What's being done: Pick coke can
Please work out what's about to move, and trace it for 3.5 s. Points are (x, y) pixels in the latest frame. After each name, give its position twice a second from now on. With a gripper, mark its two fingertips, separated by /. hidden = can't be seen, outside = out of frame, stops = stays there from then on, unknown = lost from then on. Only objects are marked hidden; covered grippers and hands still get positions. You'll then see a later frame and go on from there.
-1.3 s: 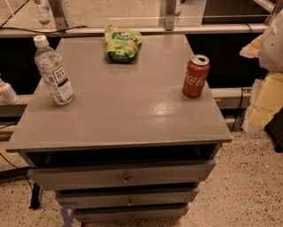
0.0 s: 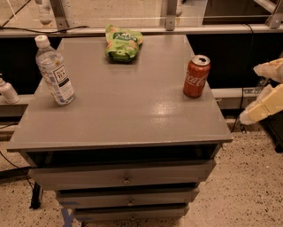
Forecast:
robot gripper: (241, 120)/(255, 70) (238, 119)/(252, 70) (233, 114)/(248, 72) (218, 104)/(233, 72) (207, 99)/(219, 70) (198, 95)/(209, 69) (193, 89)/(204, 68) (188, 83)/(199, 68)

